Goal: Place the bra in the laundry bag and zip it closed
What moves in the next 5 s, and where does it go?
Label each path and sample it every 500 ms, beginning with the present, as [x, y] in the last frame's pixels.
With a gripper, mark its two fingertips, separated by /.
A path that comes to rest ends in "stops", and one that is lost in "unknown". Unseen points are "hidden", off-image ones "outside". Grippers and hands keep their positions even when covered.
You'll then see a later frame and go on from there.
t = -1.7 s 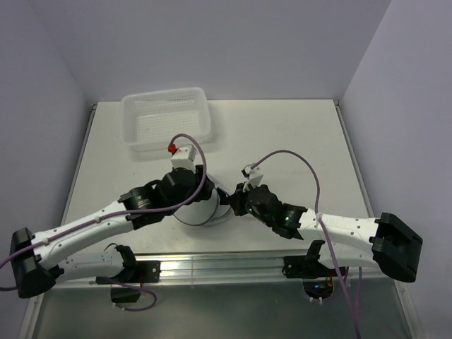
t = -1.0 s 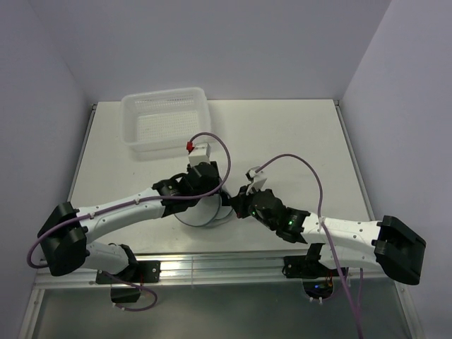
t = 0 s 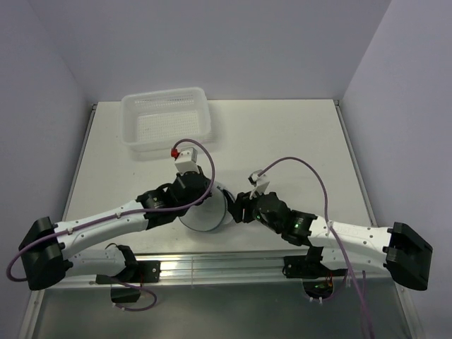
white mesh laundry bag: [206, 206] [209, 203] [210, 202] stops
robot's right gripper: [227, 207]/[238, 203] [227, 182]/[227, 182] [221, 180]/[226, 178] [221, 179]/[227, 178] [222, 179]/[225, 179] [223, 177]/[225, 177] [223, 178]/[226, 178] [227, 176]/[230, 175] [222, 181]/[227, 179] stops

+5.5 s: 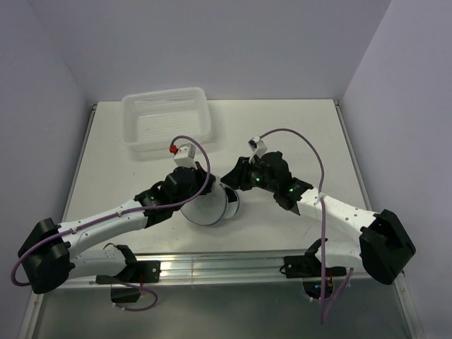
white mesh laundry bag: [209, 200] [208, 199] [210, 198] [209, 198] [210, 197] [215, 192] [232, 179] [231, 178] [230, 178] [226, 180] [218, 189]
black bra: [217, 198] [216, 198] [217, 198] [216, 197] [216, 196] [217, 194] [234, 181] [232, 179] [232, 179] hidden hidden
robot's left gripper: [214, 177]/[214, 177] [214, 176]/[214, 176] [216, 175]/[216, 175] [216, 175]/[216, 175] [216, 175]/[216, 175] [223, 169]/[223, 169] [225, 165]/[236, 166] [209, 184]/[221, 183] [231, 195]/[236, 195] [239, 199]/[245, 198] [229, 204]/[235, 201]
robot's right gripper: [221, 179]/[226, 178] [220, 187]/[226, 186] [220, 185]/[223, 184] [220, 180]/[224, 180] [223, 177]/[223, 177] [224, 187]/[225, 188] [237, 188]/[244, 188] [253, 162]/[266, 169] [244, 163]/[254, 170] [244, 173]/[244, 173] [238, 185]/[238, 185]

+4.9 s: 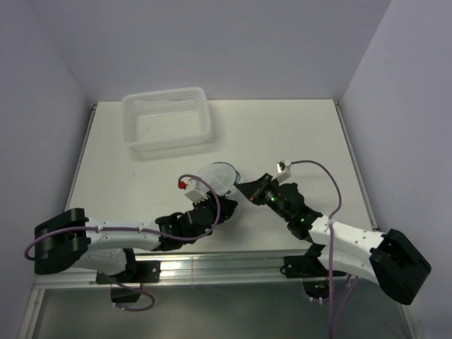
white mesh laundry bag: [218, 189] [221, 191] [221, 191] [221, 192] [221, 192] [222, 193] [222, 192] [224, 193] [227, 194] [228, 191] [236, 180]
robot's left gripper: [229, 204]/[236, 202] [229, 200]/[233, 198] [228, 200]/[233, 198] [228, 200]/[235, 197] [230, 197]/[234, 195] [231, 199]/[237, 196] [232, 203]/[238, 201] [231, 202]/[236, 199] [235, 199]/[235, 199] [227, 205]/[227, 205] [216, 213]/[216, 213]
robot's right gripper: [238, 185]/[238, 185] [238, 186]/[238, 186] [238, 187]/[238, 187] [238, 188]/[238, 188] [239, 188]/[239, 188] [241, 189]/[241, 189] [241, 189]/[241, 189] [241, 190]/[241, 190] [241, 194]/[241, 194] [243, 186]/[243, 186] [254, 167]/[254, 167]

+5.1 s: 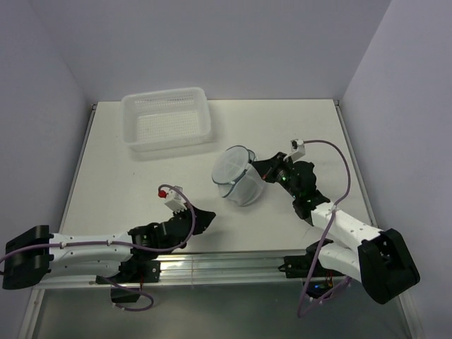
robot's left gripper: [214, 213]/[214, 213] [224, 192]/[232, 190] [227, 193]/[234, 191] [228, 192]/[233, 190] [230, 190]/[230, 190] [231, 192]/[234, 191] [229, 199]/[235, 198] [229, 199]/[235, 197] [233, 193]/[237, 192] [235, 192]/[235, 192] [229, 199]/[229, 199]
robot's right gripper: [253, 163]/[253, 163] [251, 171]/[251, 171] [251, 171]/[251, 171] [252, 172]/[252, 172] [252, 172]/[252, 172] [252, 174]/[252, 174] [252, 173]/[252, 173] [252, 173]/[252, 173] [252, 173]/[252, 173] [252, 175]/[252, 175] [256, 165]/[256, 165]

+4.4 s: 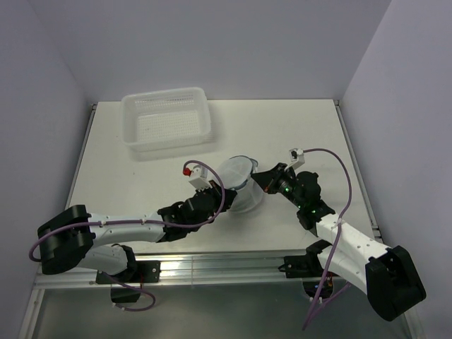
white mesh laundry bag: [239, 184] [238, 183] [238, 184] [239, 187] [239, 188] [229, 188] [222, 193] [224, 192] [237, 183] [234, 184] [230, 187]
robot's left gripper: [235, 192]/[235, 192] [230, 198]/[230, 198] [229, 198]/[229, 198] [240, 194]/[240, 194] [237, 198]/[237, 198] [214, 193]/[214, 193] [228, 194]/[228, 194] [235, 196]/[235, 196] [230, 198]/[230, 198] [209, 197]/[209, 197] [230, 195]/[230, 195]
robot's right gripper: [252, 175]/[252, 175] [255, 168]/[255, 168] [252, 163]/[267, 166] [246, 187]/[256, 191] [247, 186]/[247, 186] [248, 172]/[249, 172] [246, 179]/[259, 182] [230, 184]/[240, 186] [242, 173]/[242, 173] [244, 165]/[256, 170] [230, 189]/[242, 192]

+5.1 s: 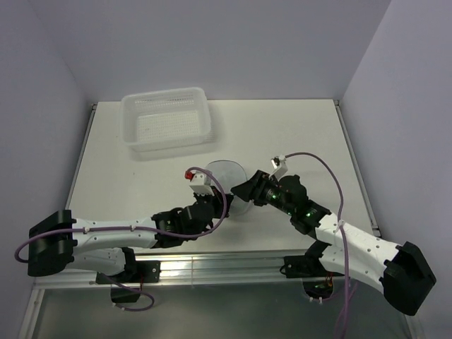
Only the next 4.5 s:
robot's left gripper: [232, 196]/[232, 196] [219, 201]/[219, 201] [220, 202]/[220, 202] [233, 198]/[233, 198] [233, 195]/[233, 195] [233, 192]/[233, 192] [234, 194]/[234, 194] [230, 196]/[230, 196] [226, 196]/[226, 196] [225, 197]/[225, 197]
robot's right gripper: [232, 189]/[240, 191] [245, 177]/[245, 177] [241, 171]/[254, 175] [237, 190]/[248, 193] [237, 190]/[248, 195] [242, 189]/[253, 194] [234, 194]/[245, 199] [237, 186]/[237, 186] [233, 179]/[244, 183] [236, 182]/[236, 182]

